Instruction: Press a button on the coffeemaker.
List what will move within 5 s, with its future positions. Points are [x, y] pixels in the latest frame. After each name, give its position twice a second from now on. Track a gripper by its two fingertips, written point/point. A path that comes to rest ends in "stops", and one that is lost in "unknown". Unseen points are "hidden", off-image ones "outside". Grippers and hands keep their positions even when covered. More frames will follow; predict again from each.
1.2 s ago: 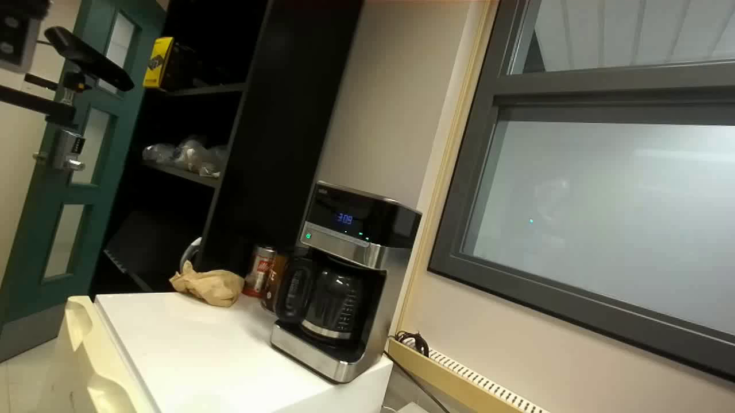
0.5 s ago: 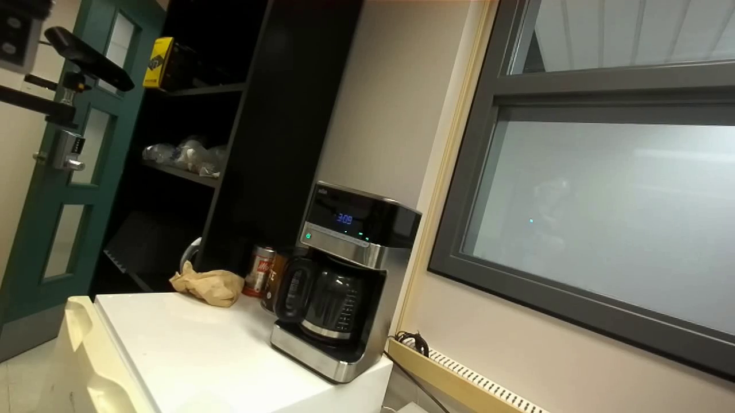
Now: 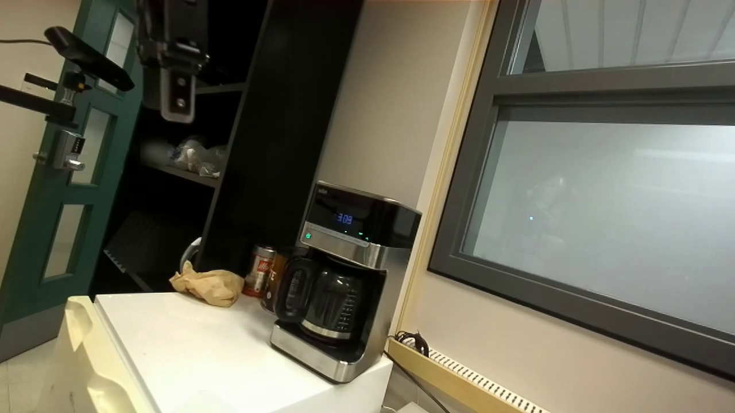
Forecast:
gripper: [177, 121]/[158, 110] [295, 167]/[259, 177] [348, 180]/[334, 187] [357, 212]/[356, 212] [365, 220]/[365, 220] [361, 233]/[360, 233] [360, 241]/[360, 241] [359, 244]/[359, 245] [366, 244]/[366, 245] [368, 253]/[368, 253] [362, 255]/[362, 255]

